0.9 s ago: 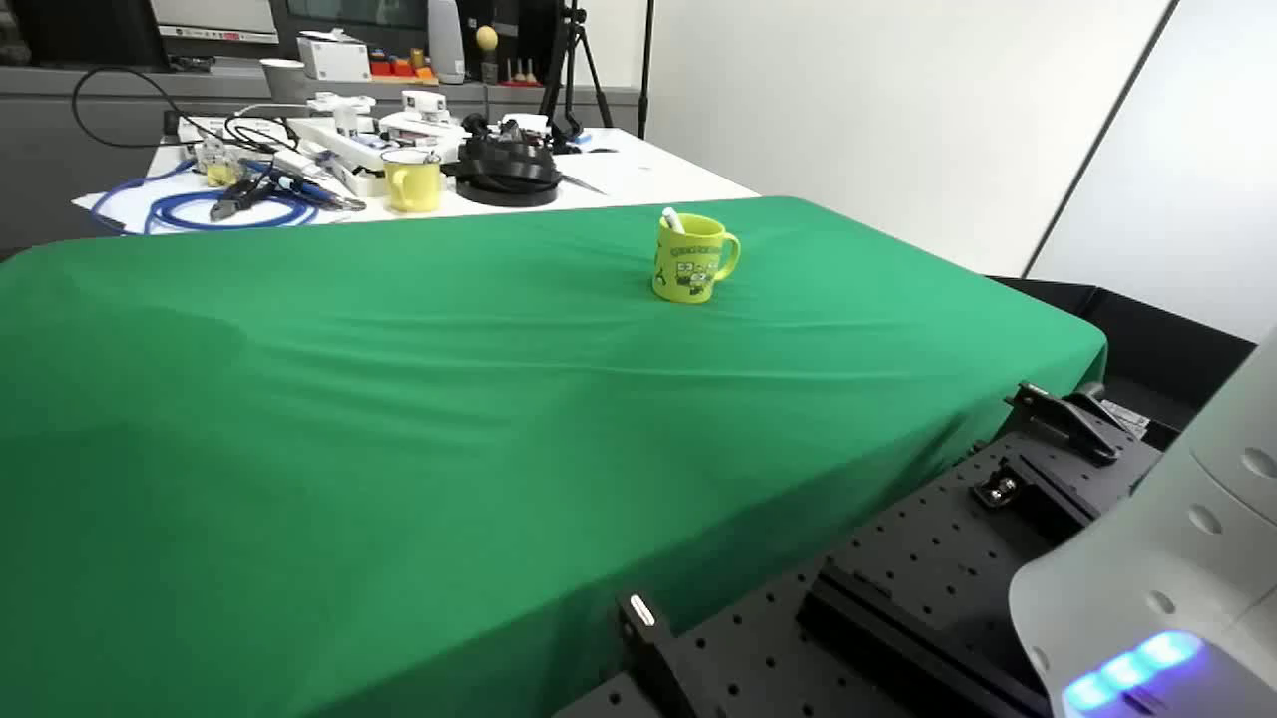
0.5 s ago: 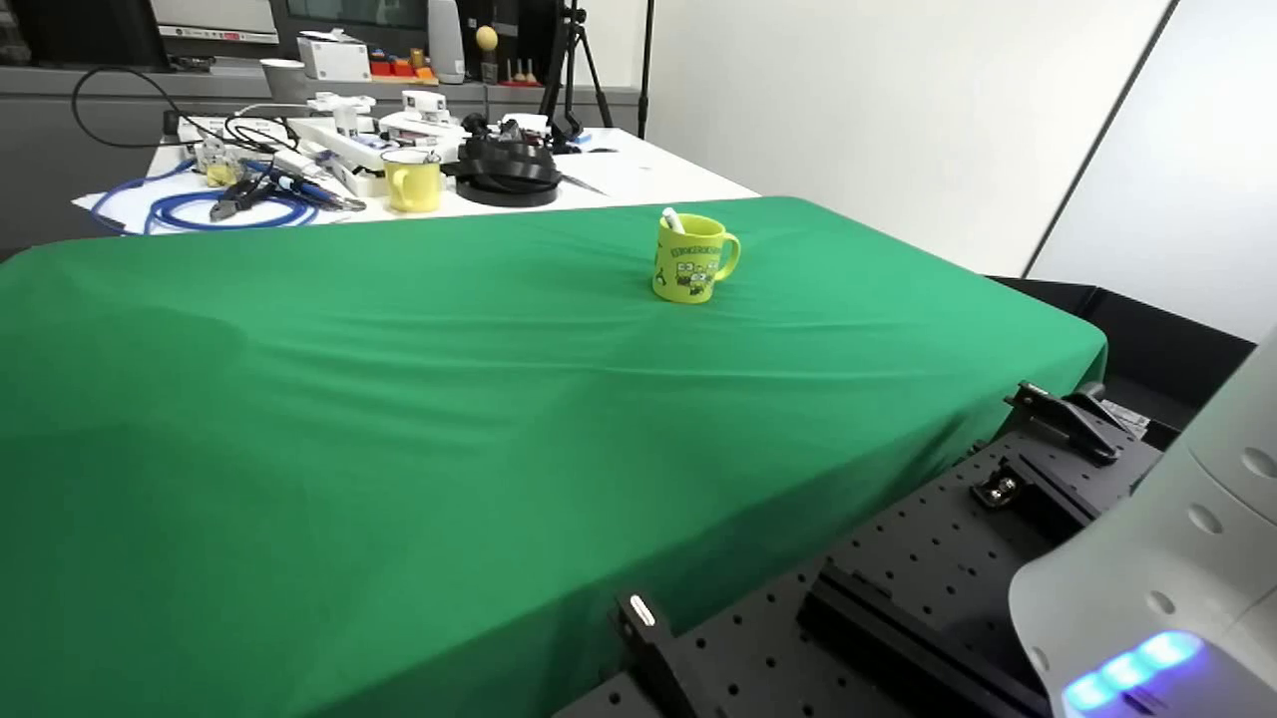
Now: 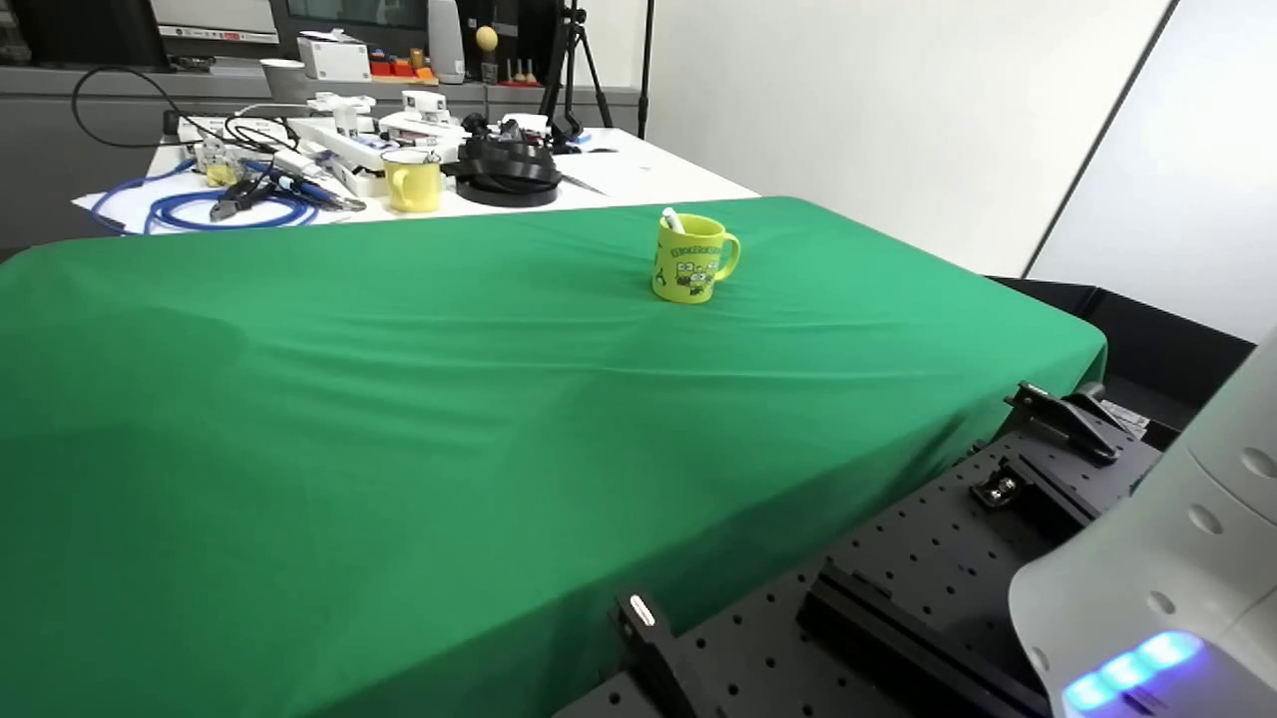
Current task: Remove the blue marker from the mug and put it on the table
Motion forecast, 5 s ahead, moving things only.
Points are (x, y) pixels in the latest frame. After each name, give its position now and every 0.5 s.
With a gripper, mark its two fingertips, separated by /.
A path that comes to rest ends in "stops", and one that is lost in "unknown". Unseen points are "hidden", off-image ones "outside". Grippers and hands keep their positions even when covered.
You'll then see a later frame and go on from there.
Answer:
white marker with blue cap: (686, 249) (686, 249) (686, 249) (686, 249) (686, 249) (686, 249) (686, 249) (686, 249) (688, 248) (697, 229) (697, 199)
gripper: outside (775, 37)/(715, 42) (699, 63)/(647, 101) (708, 66)/(662, 114) (711, 69)/(666, 117) (704, 116)/(660, 160) (697, 164)/(652, 203) (688, 200)/(655, 225) (677, 217)/(666, 224) (680, 206)/(669, 212) (716, 157)/(705, 161)

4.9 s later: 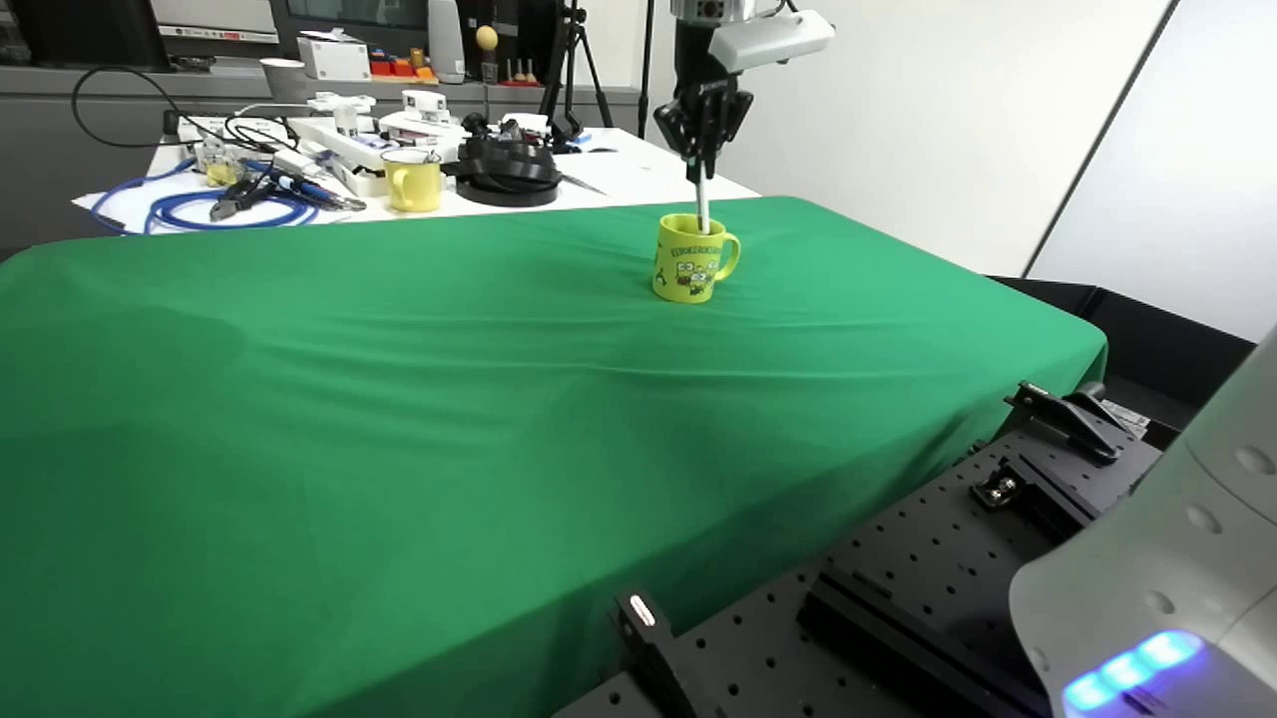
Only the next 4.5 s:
white marker with blue cap: (704, 213) (678, 159) (638, 138) (577, 199) (568, 229) (558, 259) (555, 275) (556, 286) (553, 293) (549, 295)
gripper: (703, 175)/(693, 179) (718, 103)/(707, 103) (652, 86)/(640, 80) (598, 188)/(587, 182) (589, 238)/(578, 238) (562, 247)/(552, 249) (535, 258)/(526, 261) (535, 277)/(526, 281) (537, 287)/(529, 292) (553, 246)/(526, 260)

